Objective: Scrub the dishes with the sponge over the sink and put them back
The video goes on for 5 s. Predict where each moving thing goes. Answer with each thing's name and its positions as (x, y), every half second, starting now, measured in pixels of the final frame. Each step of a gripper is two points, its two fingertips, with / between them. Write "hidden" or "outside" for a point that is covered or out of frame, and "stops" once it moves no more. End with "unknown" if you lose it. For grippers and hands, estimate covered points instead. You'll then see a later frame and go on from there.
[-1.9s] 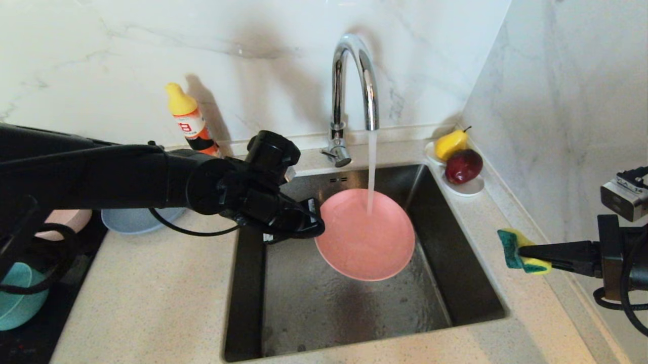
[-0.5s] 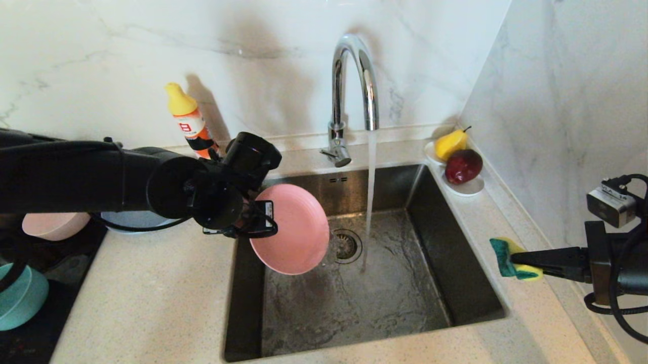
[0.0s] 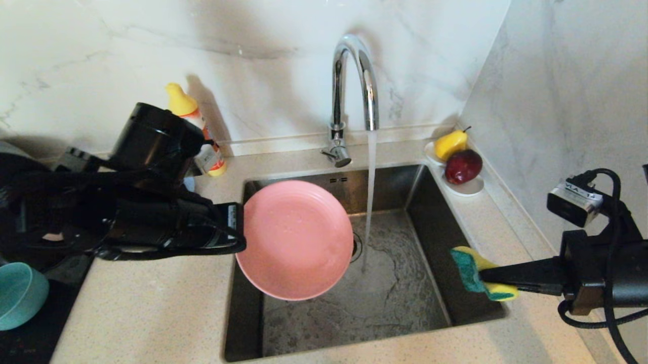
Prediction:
pink plate: (295, 240) (283, 276) (300, 278) (313, 280) (317, 284) (315, 289) (313, 289) (313, 285) stops
yellow and green sponge: (483, 274) (422, 299) (369, 300) (325, 302) (305, 304) (303, 294) (317, 281) (333, 288) (319, 296) (304, 281) (321, 273)
robot's left gripper: (235, 232)/(236, 232) (217, 267)/(217, 267) (236, 260)/(237, 261) (253, 267)/(253, 268) (256, 269)/(256, 269) (254, 274)/(255, 275) (252, 275)/(252, 275) (250, 271)/(251, 271) (251, 269)/(252, 270) (251, 273)/(252, 273) (247, 270)/(247, 270)
robot's right gripper: (484, 275)/(484, 275) (423, 304)/(423, 304) (356, 298)/(357, 298) (320, 303)/(321, 303) (302, 306)/(303, 306) (300, 295)/(301, 295) (318, 273)/(319, 273) (344, 282)/(345, 282) (321, 295)/(322, 296) (298, 273)/(298, 274) (328, 260)/(329, 260)

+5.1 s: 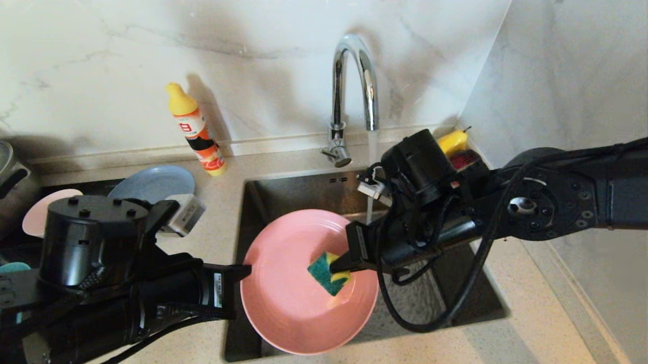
pink plate: (309, 281) (310, 280) (309, 280) (312, 275) (327, 263) (349, 251) (376, 247) (376, 250) (344, 241) (299, 222) (261, 217)
yellow and green sponge: (330, 273) (306, 297) (307, 283) (341, 275) (434, 218) (522, 197) (554, 210) (552, 219) (547, 228) (539, 236) (534, 242)
robot's left gripper: (246, 269)/(246, 269) (247, 267)/(247, 267) (246, 269)/(246, 270) (245, 265)/(245, 265) (266, 256)/(267, 256) (300, 241)/(301, 241) (327, 235)/(328, 235) (343, 244)/(343, 244) (288, 238)/(289, 238) (232, 217)/(233, 217) (217, 202)/(218, 202)
robot's right gripper: (335, 268)/(336, 268) (312, 304)/(313, 304) (301, 271)/(302, 271) (346, 282)/(346, 282) (418, 216)/(418, 216) (539, 191)/(539, 192) (553, 209)/(554, 209) (552, 218)/(553, 218) (547, 223)/(547, 224) (538, 236)/(539, 236) (531, 239)/(532, 240)

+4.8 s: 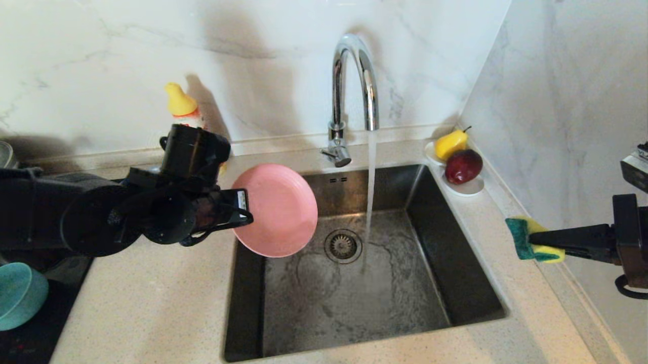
pink plate: (272, 210) (244, 227) (201, 250) (151, 271) (126, 275) (124, 274) (126, 278) stops
yellow and green sponge: (535, 241) (533, 244) (529, 245) (519, 241) (512, 240) stops
robot's left gripper: (226, 205)/(227, 205) (193, 214)/(194, 214) (143, 257)/(144, 257) (77, 290)/(77, 290) (58, 300)/(58, 299) (59, 300)/(60, 299) (45, 303)/(73, 279) (80, 219)/(81, 219) (137, 175)/(138, 175) outside outside
robot's right gripper: (534, 239)/(535, 240) (531, 242)/(532, 242) (528, 246)/(529, 246) (519, 241)/(519, 241) (510, 239)/(511, 239) stops

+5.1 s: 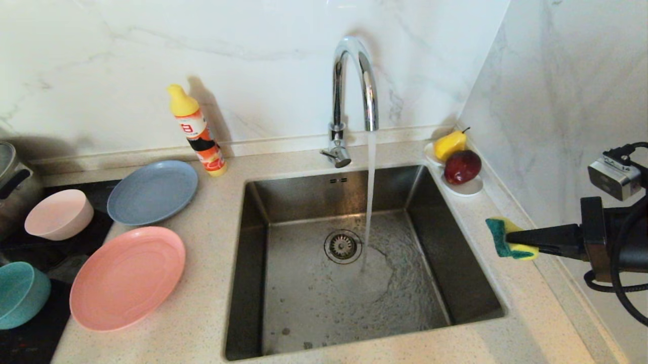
yellow and green sponge: (511, 239) (521, 237) (538, 259) (535, 270) (532, 281) (526, 280) (518, 275) (518, 271) (518, 269) stops
robot's right gripper: (511, 238)/(512, 238) (522, 238)/(522, 238) (538, 262)/(539, 262) (545, 282)/(546, 282) (534, 285)/(535, 285) (525, 288)/(526, 287) (515, 281)/(516, 281) (507, 291)/(528, 279) (498, 289)/(535, 272) (487, 290)/(532, 282) (474, 279)/(521, 277)

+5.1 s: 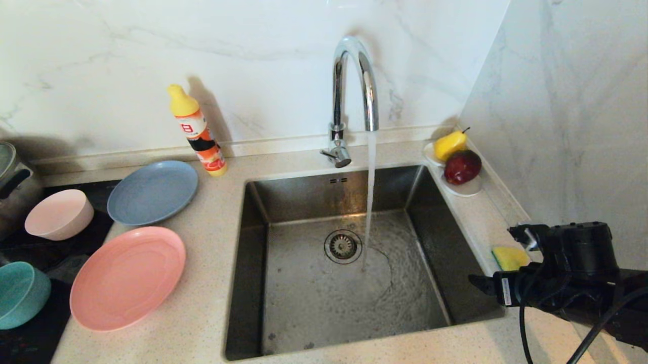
robot's right gripper: (473, 278)/(519, 277) (473, 270)/(521, 270) (480, 258)/(530, 258) (484, 261)/(535, 261) (487, 269)/(537, 270) (480, 272)/(528, 273) (470, 279)/(519, 280) (476, 270)/(527, 271) (486, 254)/(539, 252) (533, 270)/(590, 260) (623, 352)/outside

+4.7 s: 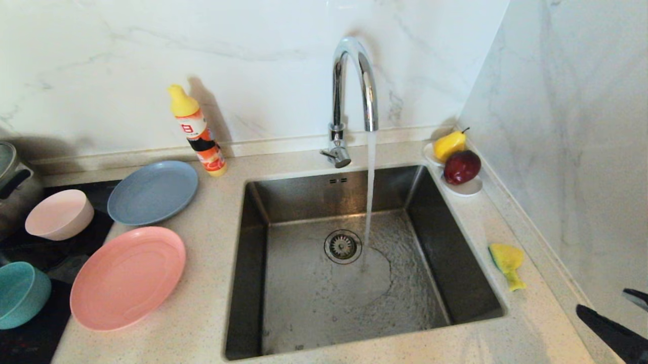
robot's left gripper: outside outside outside outside outside outside (105, 222)/(105, 222) (283, 182)/(284, 182) (325, 192)/(325, 191) (334, 178)/(334, 178) (332, 166)/(332, 166)
robot's right gripper: (580, 307)/(627, 293) outside outside stops

